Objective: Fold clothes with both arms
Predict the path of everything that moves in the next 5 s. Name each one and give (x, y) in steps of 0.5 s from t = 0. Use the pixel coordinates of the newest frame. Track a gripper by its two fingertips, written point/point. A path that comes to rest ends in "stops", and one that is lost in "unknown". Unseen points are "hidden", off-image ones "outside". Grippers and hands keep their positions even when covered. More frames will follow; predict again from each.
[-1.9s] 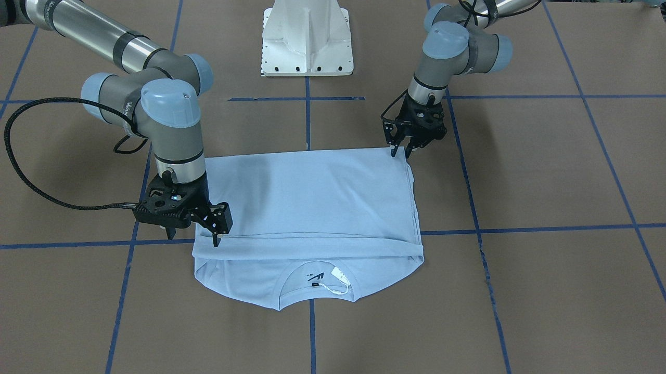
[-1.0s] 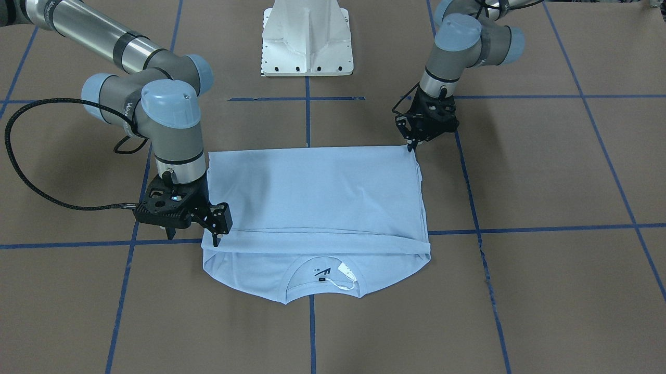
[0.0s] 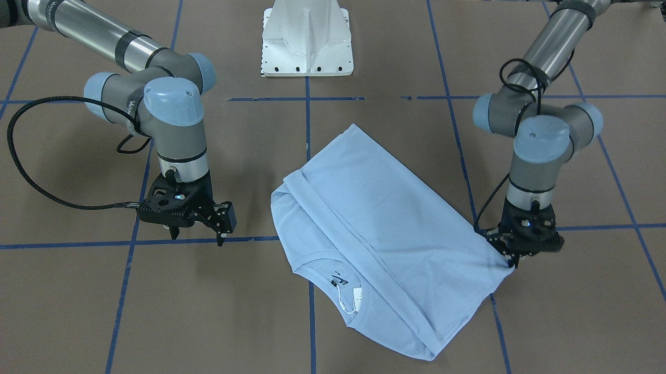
light blue T-shirt: (384, 244) (396, 253) (408, 261) (417, 267) (417, 267) (417, 267) (417, 267) (384, 252) (350, 237) (325, 217) (308, 193)
robot's left gripper: (512, 265)/(512, 265) (550, 327)/(548, 327) (563, 312)/(519, 305) (557, 307)/(510, 298) stops
robot's right gripper: (220, 243)/(178, 237) (228, 238)/(185, 233) (289, 229)/(253, 219) (326, 219)/(298, 208) (327, 217)/(308, 210) (325, 214)/(307, 207) (322, 213)/(310, 208) (318, 210)/(317, 210) (268, 189)/(268, 189) (235, 133)/(234, 133) (244, 103)/(243, 103)

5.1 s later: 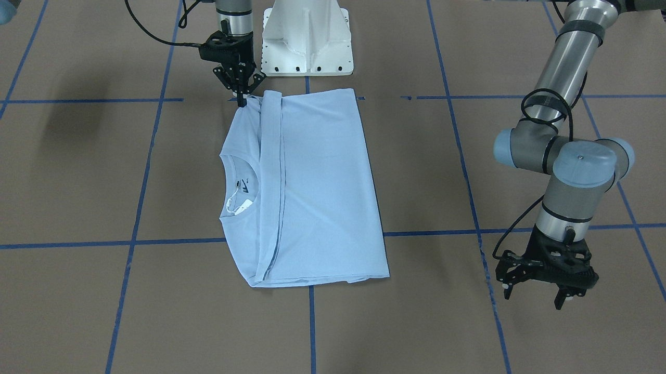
robot's right gripper: (245, 102)/(243, 102) (258, 97)/(233, 95) (275, 83)/(243, 85) (291, 83)/(261, 88) (288, 88)/(262, 93) (284, 91)/(265, 97) (283, 90)/(267, 95) (282, 91)/(268, 95) (277, 95)/(272, 97) (276, 96)/(275, 96) (271, 94)/(271, 94)

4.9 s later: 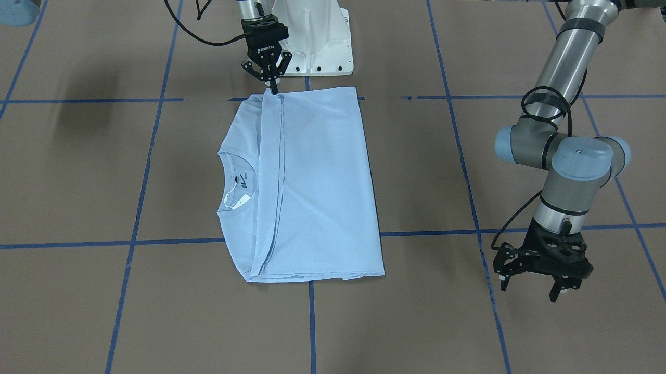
robot's left gripper: (550, 299)/(504, 289) (543, 297)/(499, 287) (540, 295)/(496, 286) (540, 295)/(496, 285) (540, 294)/(496, 285) (538, 293)/(494, 284) (537, 293)/(493, 284) stops
robot's right gripper: (275, 94)/(275, 94) (248, 95)/(247, 95) (248, 84)/(248, 84) (257, 81)/(242, 82) (269, 85)/(238, 90) (269, 98)/(255, 101) (266, 101)/(256, 103) (261, 103)/(261, 103) (248, 104)/(248, 104) (242, 98)/(242, 98) (249, 94)/(241, 95)

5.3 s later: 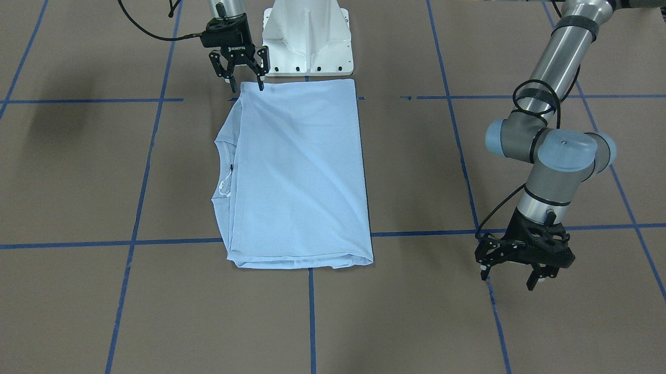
robot's left gripper: (526, 287)/(484, 277) (470, 219)/(436, 209) (414, 138)/(387, 130) (382, 103)/(360, 97) (364, 91)/(349, 88) (358, 87)/(343, 84) (354, 84)/(339, 82) (350, 83)/(337, 81) (349, 84)/(337, 82) (350, 85)/(337, 83) (343, 84)/(342, 84)
robot's right gripper: (262, 91)/(238, 93) (261, 86)/(233, 92) (254, 91)/(228, 96) (253, 92)/(227, 97) (253, 94)/(227, 99) (253, 94)/(228, 99) (253, 95)/(228, 99) (253, 96)/(228, 100) (253, 97)/(228, 101) (253, 97)/(228, 101) (251, 104)/(226, 105)

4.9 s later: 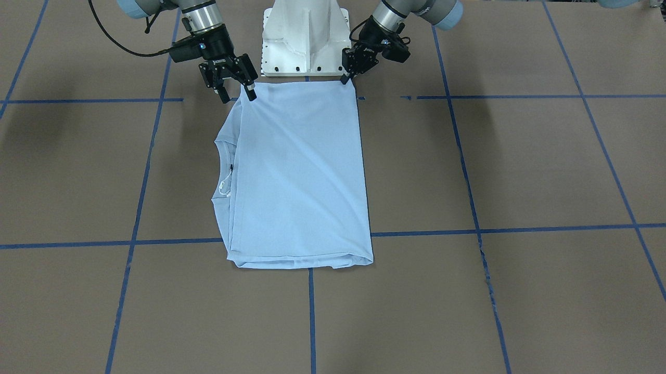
light blue T-shirt: (297, 177) (297, 177) (297, 177) (297, 177) (297, 177) (297, 177) (297, 172) (300, 152) (304, 133) (306, 149) (308, 168)
robot's left gripper: (345, 85)/(340, 84) (343, 84)/(342, 84) (343, 85)/(343, 85) (344, 85)/(343, 85) (344, 85)/(343, 85) (344, 85)/(343, 85) (342, 80)/(342, 80) (348, 39)/(347, 39) (348, 14)/(347, 14) (344, 67)/(343, 66) (354, 124)/(353, 124)
robot's right gripper: (253, 102)/(228, 104) (250, 108)/(226, 104) (254, 105)/(231, 100) (255, 105)/(231, 100) (259, 105)/(241, 101) (254, 106)/(247, 104) (253, 102)/(252, 102) (256, 76)/(255, 76) (250, 62)/(249, 62) (259, 102)/(257, 102) (260, 146)/(259, 146)

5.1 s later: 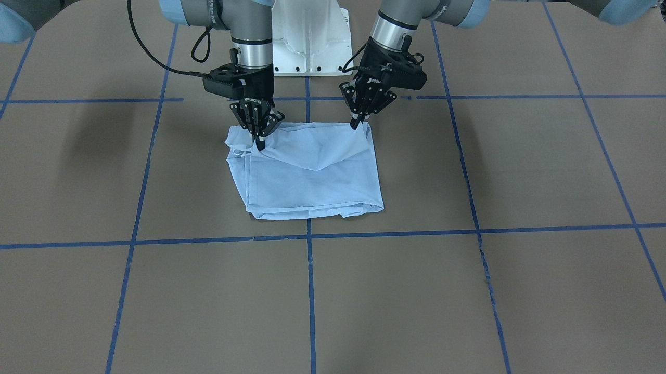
robot's left gripper: (355, 129)/(354, 129) (364, 158)/(363, 158) (367, 163)/(366, 163) (367, 163)/(363, 163) (386, 162)/(351, 159) stops
robot's right gripper: (260, 150)/(259, 150) (260, 179)/(259, 179) (255, 186)/(254, 186) (259, 189)/(251, 187) (286, 173)/(252, 168) (296, 159)/(261, 160) (293, 163)/(258, 165) (292, 173)/(256, 174) (286, 204)/(249, 203) (293, 213)/(254, 213) (298, 186)/(264, 183)

